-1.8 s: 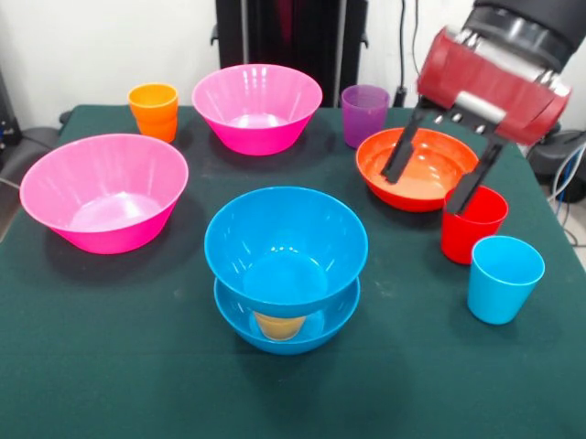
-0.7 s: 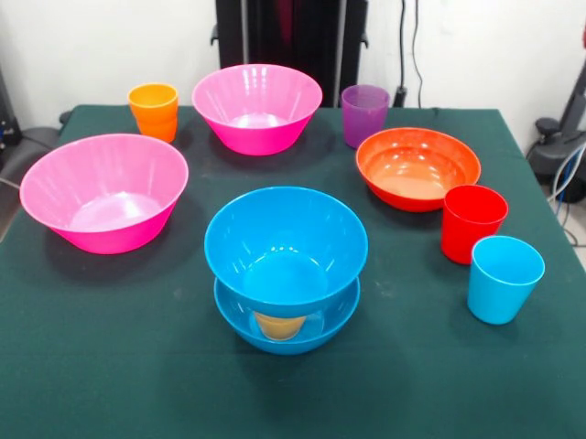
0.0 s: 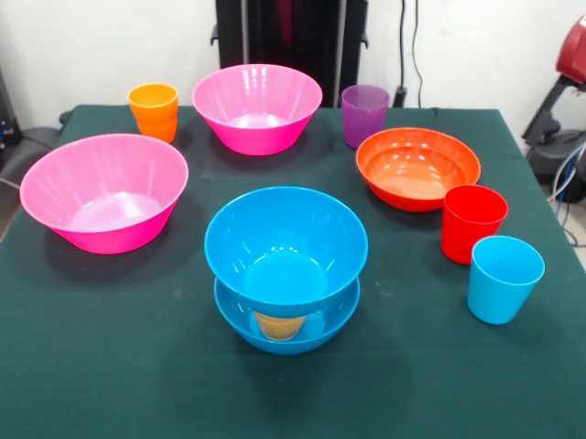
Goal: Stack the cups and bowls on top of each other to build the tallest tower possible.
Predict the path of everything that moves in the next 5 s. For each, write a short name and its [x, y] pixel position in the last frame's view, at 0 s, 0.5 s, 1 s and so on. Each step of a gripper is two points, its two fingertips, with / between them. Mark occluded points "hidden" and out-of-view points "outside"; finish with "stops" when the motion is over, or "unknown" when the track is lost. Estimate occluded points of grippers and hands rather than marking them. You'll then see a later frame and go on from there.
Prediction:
gripper: [580, 168]/[540, 146] [542, 173]/[509, 150] [515, 180]/[486, 158] [501, 195]/[475, 172] [500, 211]/[473, 189] [510, 212]/[483, 190] [534, 200]/[504, 178] [553, 196]/[519, 175] [544, 211]/[511, 190] [522, 224]/[492, 203] [501, 235]/[475, 216]

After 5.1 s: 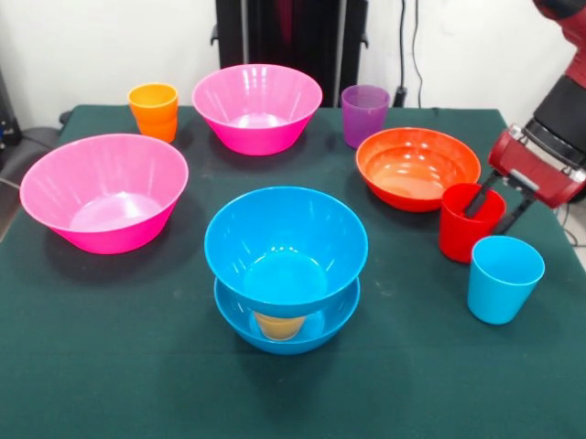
red cup: [471, 222] [463, 217] [491, 195] [515, 137] [488, 68] [485, 30] [472, 7] [440, 18] [404, 43] [372, 75] [348, 112]
gripper: [496, 235]/[474, 219] [487, 230]/[487, 230] [518, 210]/[518, 210] [550, 146]/[550, 146] [532, 58]/[532, 58] outside outside outside [460, 23]/[460, 23] [429, 71]/[429, 71] [398, 115]/[398, 115]

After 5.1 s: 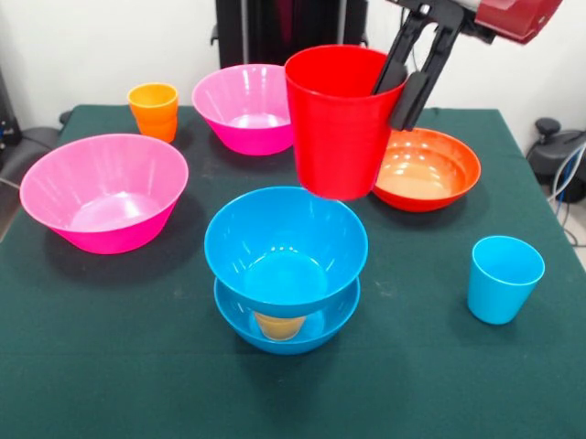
red cup: [343, 120] [325, 147] [299, 165] [285, 193] [284, 214] [286, 221] [293, 225] [297, 225] [297, 232] [303, 240] [314, 241]
gripper: [392, 127]/[392, 127] [374, 152]/[374, 152] [344, 173]/[344, 173] [327, 207]/[327, 207] [323, 229]/[323, 229] [324, 237]/[324, 237] [331, 241]/[331, 241] [332, 242]/[332, 242] [332, 248]/[332, 248] [341, 255]/[341, 255] [353, 254]/[353, 254]

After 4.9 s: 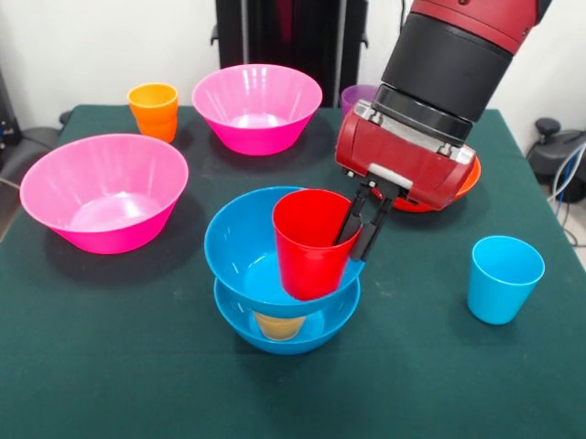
red cup: [315, 242] [309, 237] [299, 233] [280, 226] [270, 222] [269, 223] [273, 225] [275, 229] [276, 233] [280, 239] [282, 241]
gripper: [353, 256]/[353, 256] [345, 249]/[345, 249] [333, 246]/[333, 246] [312, 238]/[312, 238] [300, 235]/[300, 235] [301, 236]/[301, 236] [304, 237]/[304, 237] [308, 242]/[308, 242] [307, 244]/[307, 244] [311, 251]/[311, 251] [315, 253]/[315, 253]

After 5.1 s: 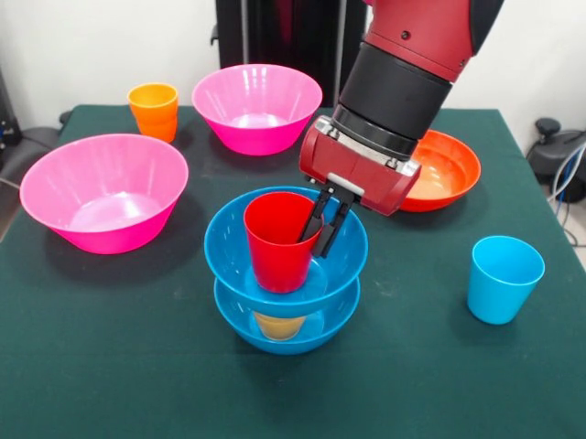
gripper: [315, 253]/[315, 253] [320, 256]/[309, 250] [333, 263]/[296, 242] [335, 260]/[298, 239] [342, 246]/[302, 224] [362, 179]/[318, 153] [408, 110]/[359, 82] [486, 87]/[433, 61] [538, 77]/[485, 53] [550, 76]/[496, 53] [549, 74]/[494, 52]

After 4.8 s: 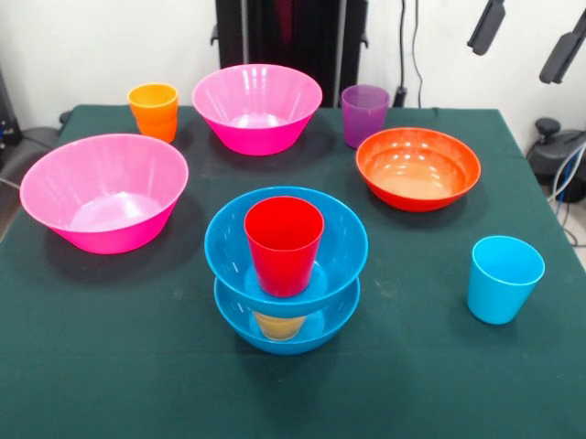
gripper: [549, 76]/[494, 54] [540, 61]/[487, 39] [487, 46]/[437, 25] [428, 63]/[384, 44] [348, 77]/[312, 57] [327, 81]/[296, 62] [315, 84]/[286, 67] [302, 88]/[277, 73] [292, 99]/[270, 85] [289, 121]/[268, 106] [292, 143]/[272, 129]

